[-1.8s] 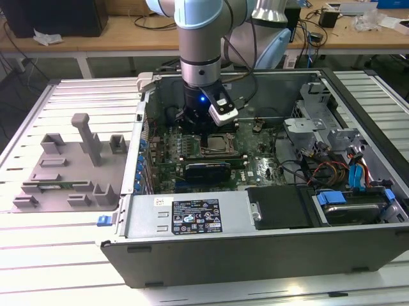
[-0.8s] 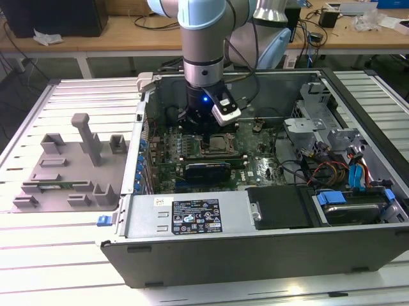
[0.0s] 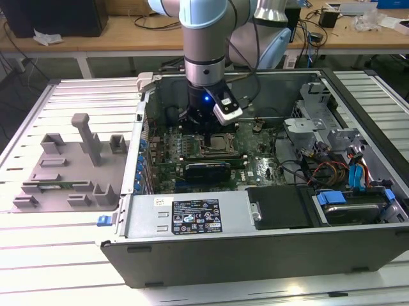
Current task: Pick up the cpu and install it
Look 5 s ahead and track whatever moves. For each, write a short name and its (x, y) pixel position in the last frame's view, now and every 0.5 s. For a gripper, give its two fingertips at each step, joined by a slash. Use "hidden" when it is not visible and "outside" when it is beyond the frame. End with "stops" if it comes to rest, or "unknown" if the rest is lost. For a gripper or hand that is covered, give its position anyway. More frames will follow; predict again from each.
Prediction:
gripper: (208, 145)/(208, 145) (208, 142)/(208, 142) (208, 138)/(208, 138) (209, 137)/(209, 137) (219, 136)/(218, 136) (219, 135)/(219, 135) stops

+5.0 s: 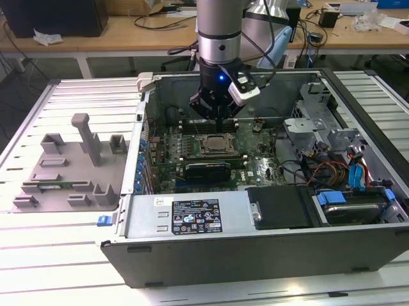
gripper: (219, 133)/(219, 133) (219, 132)/(219, 132) (216, 132)/(216, 132) (208, 133)/(208, 133) (200, 133)/(200, 133) (195, 133)/(195, 133) (192, 133)/(192, 133) (190, 132)/(189, 132) (189, 130)/(189, 130) stops

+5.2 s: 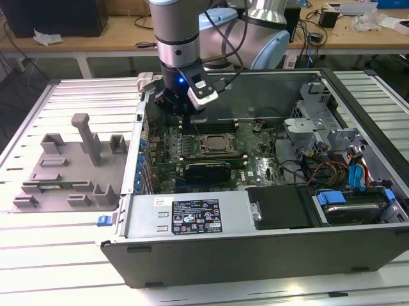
metal CPU socket lever: (196, 128) (196, 128) (196, 128) (196, 128) (197, 128) (201, 126) (204, 126) (207, 127) (210, 128) stops
gripper: (188, 126)/(188, 126) (187, 124)/(187, 124) (185, 122)/(185, 122) (185, 121)/(185, 121) (188, 121)/(188, 121) (194, 121)/(194, 121) (204, 120)/(203, 120) (207, 120)/(207, 120) (208, 121)/(208, 121) (210, 122)/(209, 122) (210, 123)/(210, 123)

